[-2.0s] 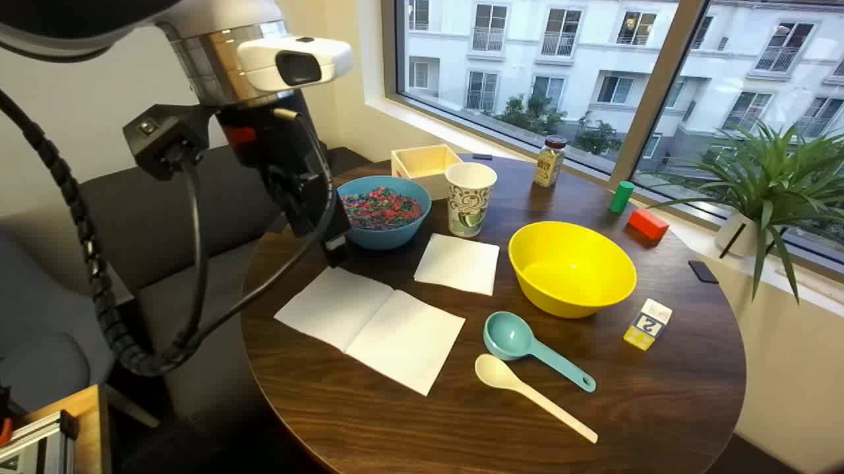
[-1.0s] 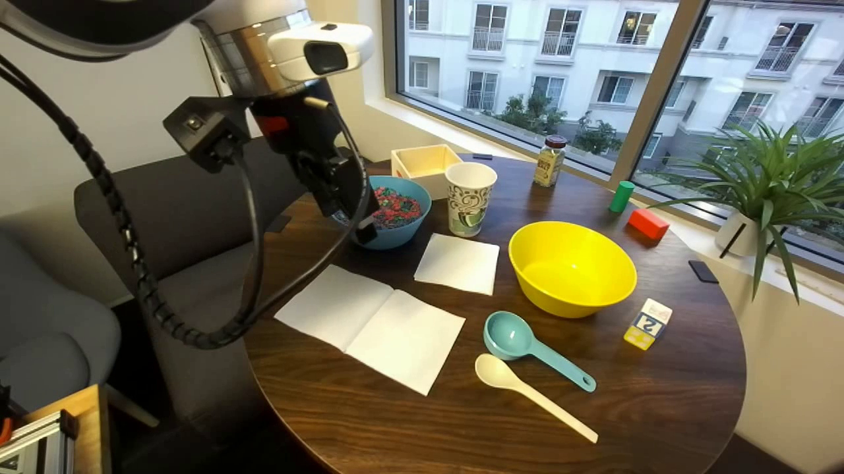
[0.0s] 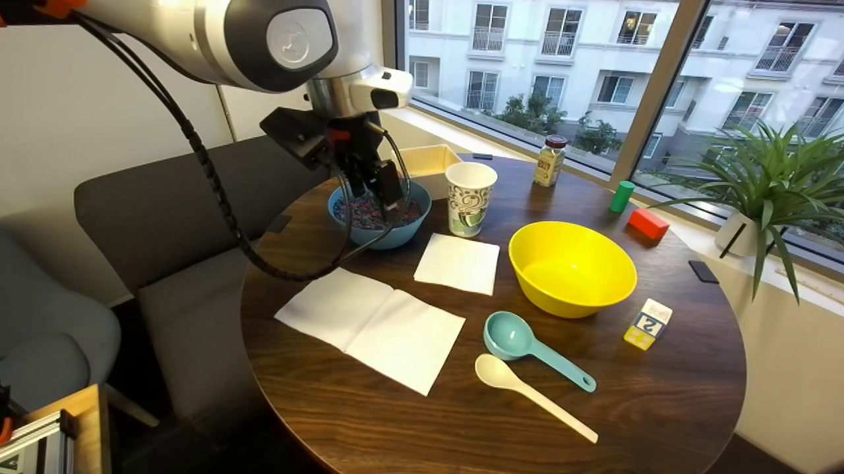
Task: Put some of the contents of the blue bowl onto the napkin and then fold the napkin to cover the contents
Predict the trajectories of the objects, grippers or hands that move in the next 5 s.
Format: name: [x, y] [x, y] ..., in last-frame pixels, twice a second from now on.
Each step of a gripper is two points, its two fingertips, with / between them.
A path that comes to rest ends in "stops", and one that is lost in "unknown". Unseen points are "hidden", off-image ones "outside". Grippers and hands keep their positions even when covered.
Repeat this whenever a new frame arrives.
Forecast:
gripper: [390, 219]/[361, 198] [402, 223]/[374, 202] [399, 225]/[385, 214] [397, 222]/[394, 220] [399, 216]/[395, 214] [390, 205]/[387, 202] [388, 229]/[385, 225] [383, 282]/[381, 277] [397, 314]/[395, 309] [407, 318]/[404, 313] [408, 324]/[405, 318]

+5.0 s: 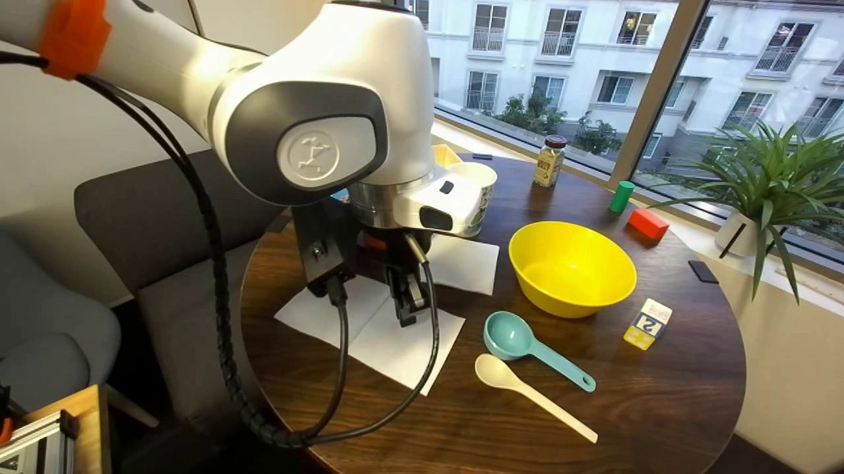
gripper: [408, 324]/[405, 318] [408, 324]/[404, 318] [414, 334]/[398, 302] [428, 295]/[401, 256] [423, 220]/[393, 195] [418, 221]/[390, 198] [408, 205]/[380, 185] [406, 226]/[379, 205] [402, 225]/[390, 216] [399, 222]/[395, 220] [397, 212]/[394, 210]

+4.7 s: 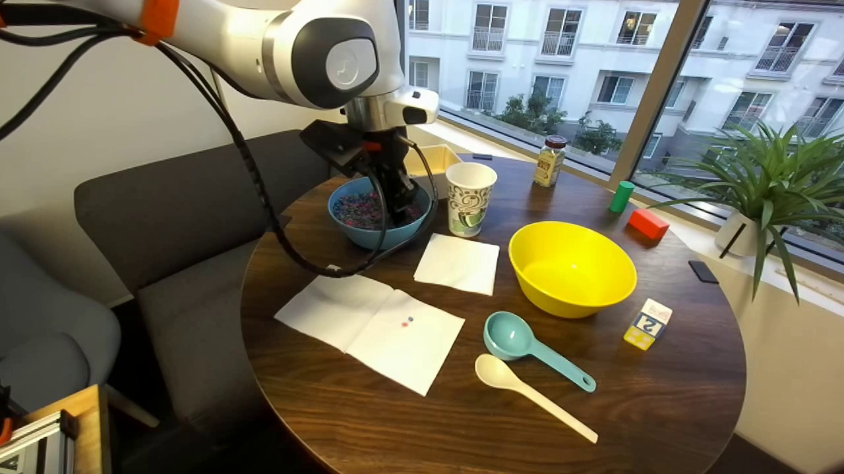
pinch of multicolored candy pieces: [397, 219] [390, 213] [382, 207] [377, 203] hidden hidden hidden hidden hidden [410, 330] [411, 330]
gripper: [399, 220]/[396, 218] [396, 210]/[392, 208] [387, 200]/[384, 197] [380, 220]/[378, 216] [376, 279]/[375, 274] [390, 316]/[388, 310] [400, 329]/[398, 322] [408, 329]/[406, 323] [411, 332]/[409, 325] [414, 338]/[406, 316] [421, 332]/[405, 293]

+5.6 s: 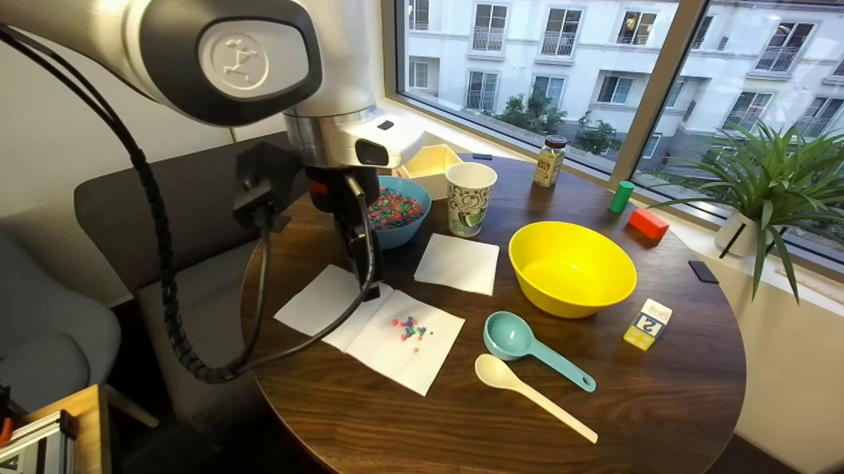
gripper: [374, 298]/[356, 260] [329, 295]/[307, 265] [318, 309]/[292, 284] [314, 313]/[297, 299] [320, 311]/[288, 289] [321, 315]/[292, 295] [318, 310]/[298, 297] [309, 305]/[308, 304] [311, 302]/[311, 302] [324, 286]/[320, 283] [327, 294]/[303, 279]

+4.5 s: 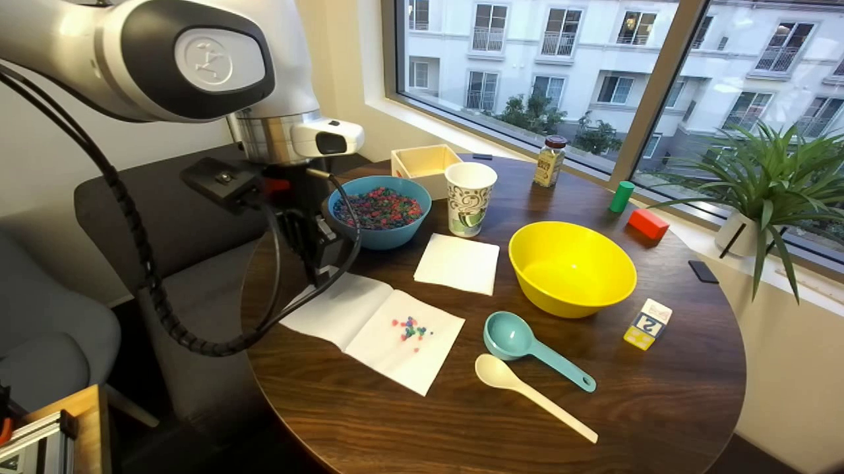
large white napkin: [372, 325] [371, 325] [370, 325] [368, 323] [367, 321] [369, 318] [373, 319] [380, 326] [386, 335] [391, 343] [393, 345]
gripper: [324, 286]/[319, 283] [328, 294]/[302, 279] [328, 303]/[294, 282] [318, 301]/[304, 291] [313, 294]/[313, 294] [320, 285]/[320, 285] [331, 272]/[331, 271] [352, 290]/[352, 289] [365, 306]/[365, 305] [382, 321]/[381, 321] [400, 341]/[389, 328]

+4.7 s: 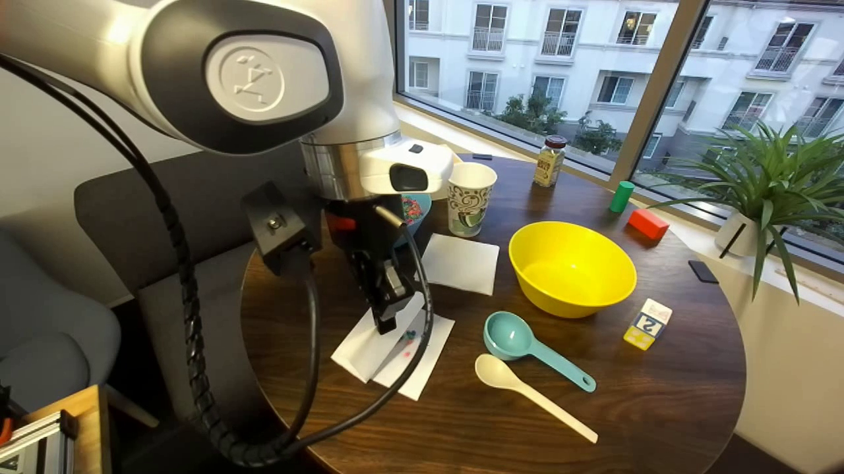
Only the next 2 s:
gripper: [388, 330]/[387, 329] [409, 344]/[389, 320] [429, 335]/[395, 296] [424, 281]/[393, 245] [387, 220]/[368, 187]

